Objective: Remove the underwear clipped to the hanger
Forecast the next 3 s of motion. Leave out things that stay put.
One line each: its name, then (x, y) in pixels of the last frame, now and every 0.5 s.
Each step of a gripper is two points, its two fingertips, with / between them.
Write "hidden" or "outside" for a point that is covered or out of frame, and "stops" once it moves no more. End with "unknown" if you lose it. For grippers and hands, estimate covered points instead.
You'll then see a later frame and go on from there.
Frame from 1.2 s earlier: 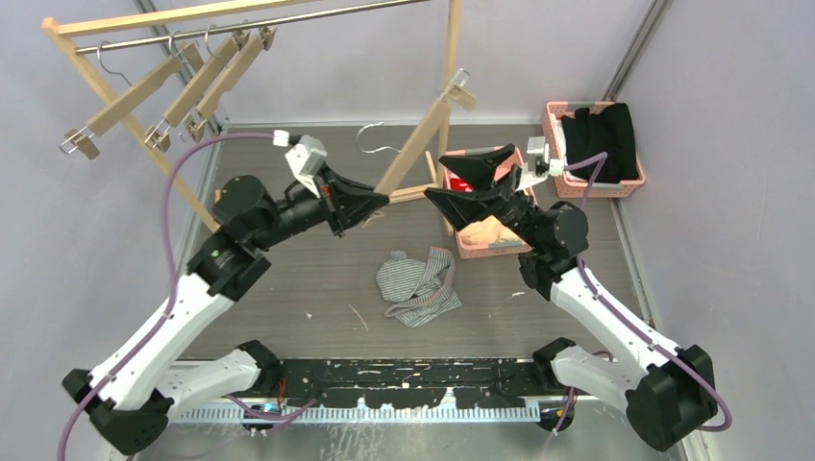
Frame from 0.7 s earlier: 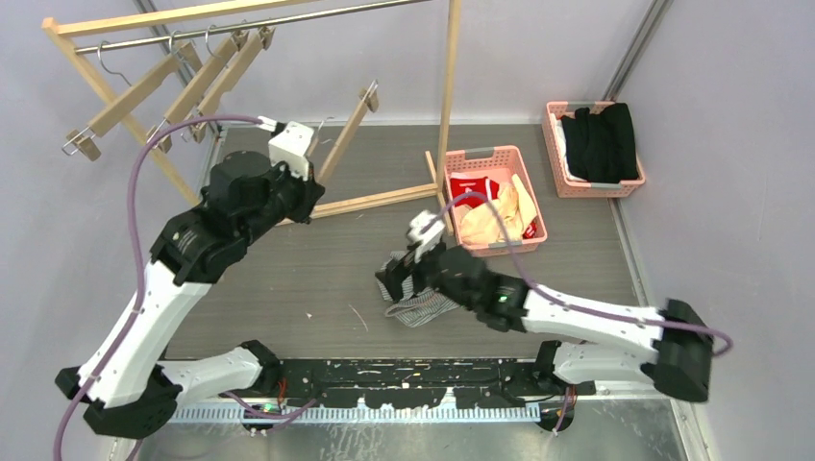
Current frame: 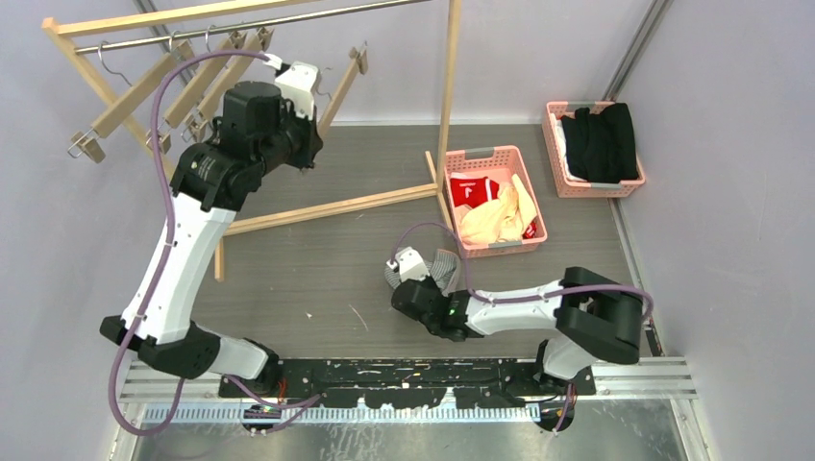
wooden clip hanger: (334, 106) (325, 82) (317, 61) (308, 55) (298, 60) (292, 66) (297, 71)
grey striped underwear: (423, 281) (466, 236) (512, 190) (518, 179) (495, 191) (483, 197) (485, 195)
robot's left gripper: (315, 141)/(318, 142) (306, 107)/(309, 108) (302, 88)/(306, 89) (297, 94)/(309, 95) (258, 98)/(282, 99) (252, 139)/(279, 142) (221, 213)/(270, 214)
robot's right gripper: (418, 289)/(419, 289) (452, 214)/(454, 214) (532, 170)/(533, 171) (522, 172)/(523, 172) (496, 182)/(497, 182) (467, 177)/(501, 174) (515, 161)/(557, 169)

